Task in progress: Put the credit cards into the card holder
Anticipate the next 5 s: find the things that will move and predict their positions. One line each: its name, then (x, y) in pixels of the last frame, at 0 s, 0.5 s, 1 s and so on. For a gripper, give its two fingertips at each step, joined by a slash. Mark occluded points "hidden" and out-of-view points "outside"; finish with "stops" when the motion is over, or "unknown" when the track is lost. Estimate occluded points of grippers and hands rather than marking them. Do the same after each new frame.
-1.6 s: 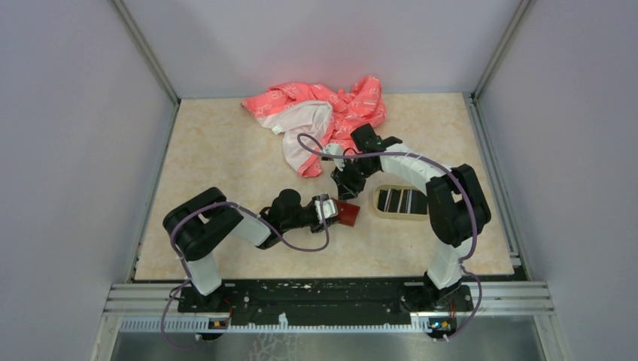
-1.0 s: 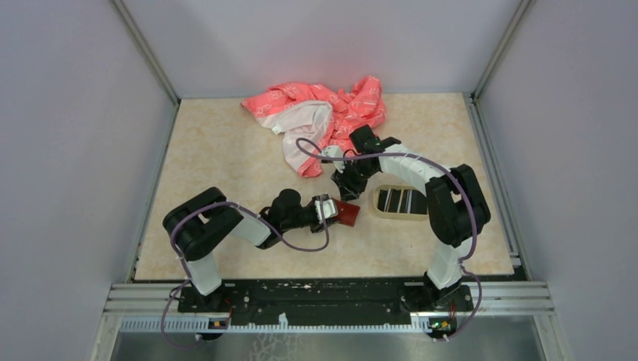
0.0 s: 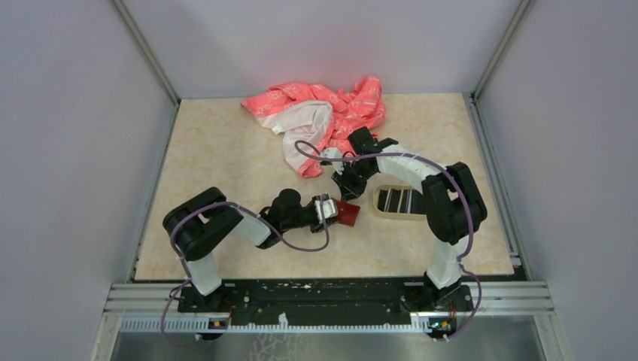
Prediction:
red card holder: (344, 212) (344, 212) (345, 212) (345, 212) (346, 212) (343, 214) (335, 220) (331, 222) (329, 222) (330, 220) (334, 218)
robot's left gripper: (336, 210)/(339, 220) (337, 210)/(339, 220) (337, 210)/(340, 220) (338, 209)/(341, 221) (338, 208)/(341, 221) (335, 210)/(339, 225) (327, 216)/(332, 236) (314, 207)/(326, 233) (305, 219)/(310, 222) (318, 220)/(323, 222) (330, 209)/(331, 210)
robot's right gripper: (343, 200)/(344, 198) (343, 200)/(343, 200) (344, 205)/(344, 205) (345, 206)/(345, 206) (345, 207)/(345, 207) (345, 209)/(345, 209) (341, 211)/(341, 211) (339, 211)/(339, 207) (337, 211)/(337, 201) (340, 222)/(340, 220) (340, 230)/(339, 223)

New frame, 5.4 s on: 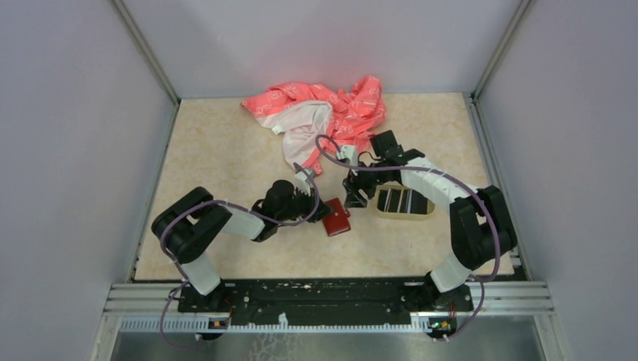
red card holder: (335, 217) (334, 217) (334, 216) (335, 215) (337, 212) (331, 215) (332, 213) (335, 209) (338, 205) (341, 201) (343, 200)
robot's left gripper: (330, 208)/(332, 209) (304, 201)/(318, 213) (313, 218)/(322, 238) (326, 208)/(332, 226) (334, 203)/(340, 220) (324, 210)/(332, 230) (323, 207)/(326, 232) (328, 202)/(331, 225) (333, 201)/(335, 217) (336, 197)/(337, 211) (339, 197)/(340, 209)
robot's right gripper: (345, 206)/(349, 191) (343, 207)/(352, 192) (344, 212)/(350, 202) (348, 208)/(348, 208) (342, 201)/(342, 201) (344, 201)/(344, 201) (342, 201)/(342, 200) (339, 196)/(339, 196) (336, 197)/(336, 197) (341, 183)/(341, 183) (341, 194)/(341, 194)

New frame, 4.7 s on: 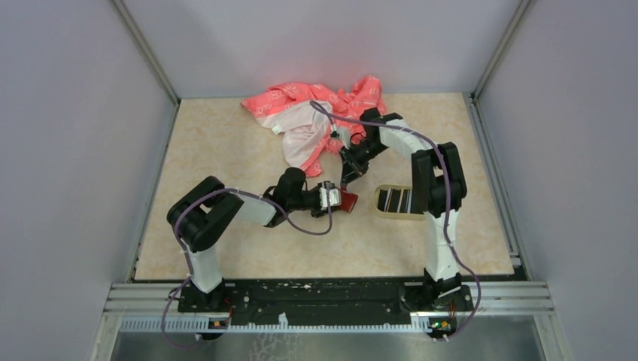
red card holder: (342, 199) (343, 200) (344, 200) (346, 200) (346, 199) (347, 199) (347, 199) (344, 201) (333, 207) stops
robot's left gripper: (337, 197)/(339, 209) (340, 197)/(341, 209) (341, 198)/(343, 210) (342, 199)/(344, 209) (343, 199)/(345, 209) (343, 198)/(345, 209) (343, 198)/(345, 209) (340, 196)/(345, 216) (317, 205)/(327, 228) (305, 205)/(320, 220) (310, 221)/(317, 219)
robot's right gripper: (341, 185)/(341, 185) (340, 195)/(341, 194) (340, 196)/(343, 193) (342, 198)/(346, 193) (344, 192)/(349, 183) (347, 188)/(351, 181) (346, 186)/(349, 181) (347, 185)/(347, 185) (346, 192)/(346, 192) (344, 194)/(344, 194) (341, 196)/(341, 196)

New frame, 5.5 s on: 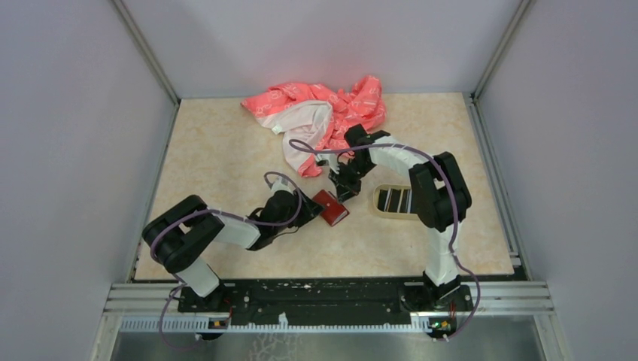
red card holder: (330, 207) (331, 205) (333, 202) (336, 199) (337, 198) (337, 197) (337, 197) (337, 197) (337, 197) (340, 197) (342, 196)
robot's left gripper: (317, 211)/(324, 207) (318, 207)/(326, 204) (321, 203)/(327, 201) (325, 200)/(330, 199) (326, 200)/(331, 198) (326, 199)/(331, 198) (326, 199)/(331, 198) (326, 199)/(331, 198) (327, 199)/(331, 198) (331, 197)/(335, 196) (332, 197)/(336, 196)
robot's right gripper: (338, 202)/(338, 202) (338, 201)/(338, 201) (335, 196)/(335, 196) (337, 193)/(338, 192) (340, 187)/(343, 183) (347, 191)/(349, 188) (348, 192)/(350, 189) (348, 191)/(351, 189) (350, 190)/(350, 190) (344, 192)/(344, 192) (343, 191)/(343, 191)

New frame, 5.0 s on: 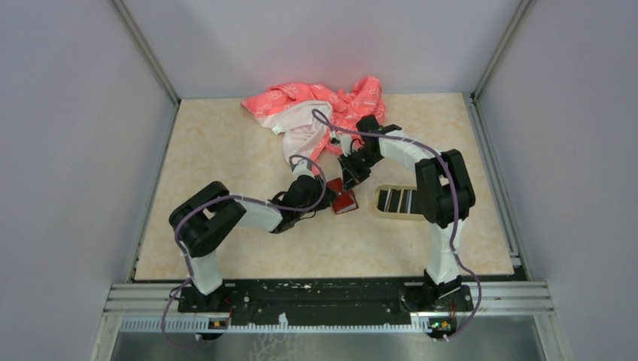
robot's left gripper: (332, 197)/(336, 196) (332, 197)/(337, 196) (331, 198)/(338, 197) (327, 201)/(339, 199) (318, 206)/(327, 205) (325, 204)/(333, 203) (330, 202)/(336, 201) stops
robot's right gripper: (343, 191)/(343, 191) (343, 192)/(343, 192) (342, 189)/(342, 189) (342, 191)/(342, 191) (342, 191)/(342, 191) (342, 192)/(342, 192) (343, 193)/(343, 193) (343, 187)/(346, 183) (346, 186)/(352, 178) (349, 186)/(353, 182) (352, 184)/(352, 184)

